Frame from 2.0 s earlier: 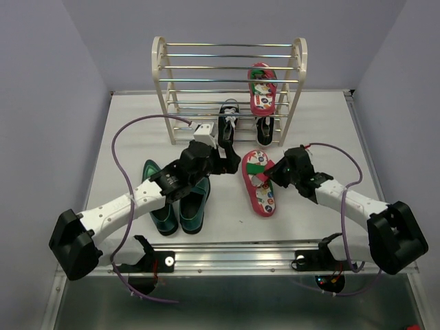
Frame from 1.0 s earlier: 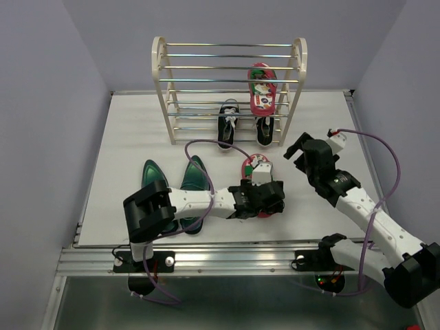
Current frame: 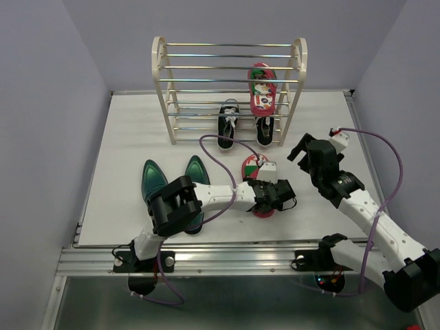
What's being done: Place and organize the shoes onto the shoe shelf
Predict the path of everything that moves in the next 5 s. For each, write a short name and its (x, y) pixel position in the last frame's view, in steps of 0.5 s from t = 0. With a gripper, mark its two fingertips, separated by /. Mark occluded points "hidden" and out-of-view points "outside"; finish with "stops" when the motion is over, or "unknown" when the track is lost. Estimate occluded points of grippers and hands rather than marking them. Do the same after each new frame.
red patterned flip-flop: (259, 185) (259, 185) (259, 185) (259, 185) (253, 187) (246, 192) (244, 197) (241, 198) (239, 199) (236, 182) (232, 155)
robot's left gripper: (251, 199)/(273, 201) (251, 199)/(273, 201) (250, 199)/(273, 202) (251, 199)/(271, 201) (242, 201)/(263, 204) (238, 199)/(259, 202) (228, 207)/(249, 211) (224, 210)/(247, 215) (229, 210)/(244, 212) (224, 194)/(243, 196) (217, 172)/(239, 174)
robot's right gripper: (294, 150)/(315, 162) (295, 150)/(316, 162) (297, 150)/(318, 162) (298, 150)/(319, 162) (299, 148)/(321, 160) (299, 145)/(320, 156) (279, 148)/(300, 155) (273, 157)/(294, 161) (273, 157)/(294, 161) (280, 149)/(301, 154) (287, 140)/(309, 147)

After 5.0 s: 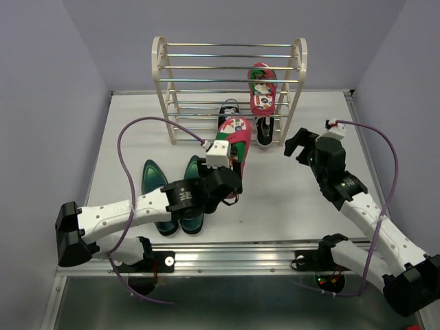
red patterned flip-flop: (232, 155) (225, 126) (224, 100) (228, 94) (230, 87) (231, 87) (233, 93) (233, 102) (232, 105) (231, 106) (228, 107)
cream and chrome shoe shelf: (229, 90) (229, 90) (229, 90) (229, 90) (229, 90) (229, 90) (228, 92) (225, 100) (224, 103) stops
red patterned flip-flop: (263, 89) (263, 89) (263, 89) (263, 89) (263, 89) (263, 89) (262, 92) (261, 103) (261, 106) stops
black sneaker: (228, 124) (228, 124) (228, 124) (228, 124) (228, 124) (228, 124) (226, 127) (223, 136) (222, 139) stops
black sneaker: (265, 123) (265, 123) (265, 123) (265, 123) (265, 123) (265, 123) (264, 126) (262, 137) (262, 141) stops
robot's left gripper: (217, 172)/(239, 174) (208, 142)/(229, 140) (216, 117)/(236, 116) (216, 106)/(237, 105) (220, 104)/(240, 104) (221, 100)/(240, 99) (220, 100)/(243, 99) (214, 113)/(238, 114) (215, 115)/(239, 115) (214, 116)/(238, 115) (211, 120)/(235, 119)
robot's right gripper: (287, 140)/(309, 147) (289, 139)/(312, 146) (293, 138)/(316, 147) (296, 138)/(319, 147) (298, 138)/(321, 147) (297, 138)/(321, 147) (297, 139)/(320, 147) (287, 144)/(310, 150) (280, 136)/(303, 138) (277, 117)/(294, 113) (282, 114)/(287, 113)

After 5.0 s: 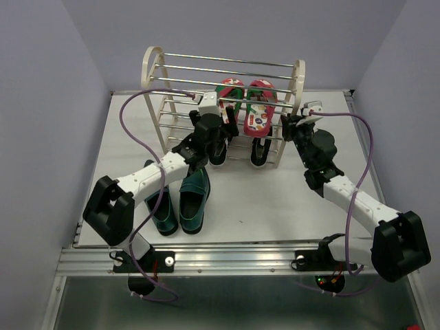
green loafer: (195, 195) (195, 195) (195, 195) (195, 195) (195, 195) (195, 195) (194, 195) (196, 195) (197, 195) (199, 195) (209, 193)
robot's left gripper: (211, 121)/(234, 119) (204, 120)/(228, 119) (201, 127)/(225, 127) (185, 188)/(208, 181) (174, 194)/(195, 183) (161, 185)/(181, 170) (136, 175)/(155, 158) stops
robot's right gripper: (282, 114)/(287, 113) (284, 114)/(289, 113) (284, 114)/(290, 113) (275, 116)/(300, 116) (281, 134)/(304, 137) (230, 196)/(248, 186) (195, 213)/(217, 201) (178, 215)/(201, 205) (179, 216)/(203, 209) (182, 215)/(203, 212) (205, 213)/(222, 206)

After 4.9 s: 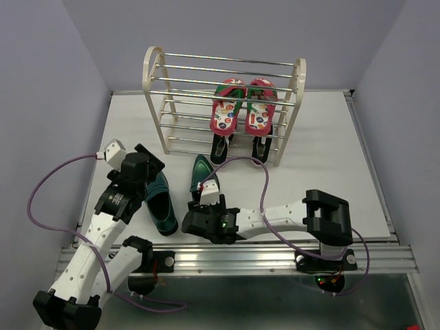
green loafer: (206, 193) (224, 191) (228, 190) (226, 189) (226, 190) (221, 185) (211, 137) (240, 53) (279, 48) (275, 50) (277, 60)
robot's right gripper: (197, 214)/(216, 209) (235, 207)/(250, 198) (240, 209)/(253, 200) (236, 208)/(253, 197) (241, 201)/(245, 199) (241, 196)/(243, 194) (233, 155)/(236, 153) (258, 69)/(262, 68) (282, 59)/(285, 59) (281, 58)/(285, 58) (279, 65)/(288, 66)

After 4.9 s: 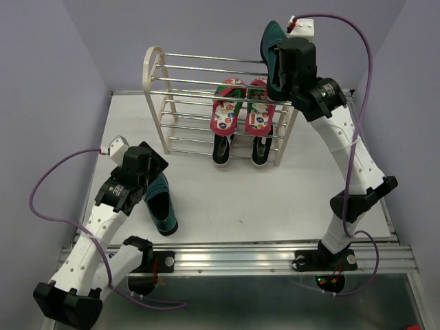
green loafer: (159, 197) (159, 197) (159, 197) (159, 197) (159, 197) (157, 197) (160, 192) (171, 172) (183, 151) (201, 97) (224, 57)
robot's left gripper: (143, 176)/(161, 160) (145, 179)/(163, 162) (143, 190)/(161, 173) (151, 206)/(168, 189) (158, 201)/(173, 187) (163, 202)/(170, 197) (172, 191)/(172, 191) (174, 170)/(174, 170) (189, 168)/(189, 168) (208, 119)/(208, 119) (234, 66)/(234, 66)
robot's right gripper: (281, 66)/(286, 66) (272, 62)/(304, 64) (272, 81)/(302, 77) (282, 98)/(312, 97) (281, 101)/(311, 101) (283, 102)/(313, 102) (286, 104)/(316, 105) (294, 103)/(325, 106) (301, 102)/(332, 105) (308, 98)/(339, 103) (316, 100)/(348, 107)

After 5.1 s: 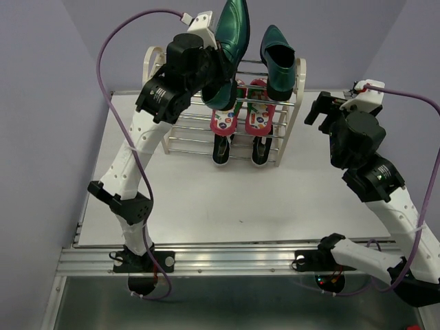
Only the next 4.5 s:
green loafer: (228, 52) (223, 55) (228, 69) (228, 69) (228, 69) (228, 69) (234, 66) stops
robot's left gripper: (234, 66)/(234, 66) (231, 56)/(234, 55) (230, 54)/(250, 52) (220, 42)/(245, 39) (166, 92)/(192, 85) (194, 109)/(218, 109) (215, 100)/(230, 103) (220, 99)/(234, 102) (220, 97)/(234, 100) (216, 96)/(238, 100)
robot's right gripper: (316, 100)/(348, 107) (315, 100)/(347, 108) (315, 100)/(347, 108) (315, 100)/(346, 108) (291, 91)/(323, 90) (267, 77)/(297, 73) (274, 74)/(293, 72) (273, 74)/(290, 73) (273, 78)/(290, 78) (265, 85)/(293, 83)

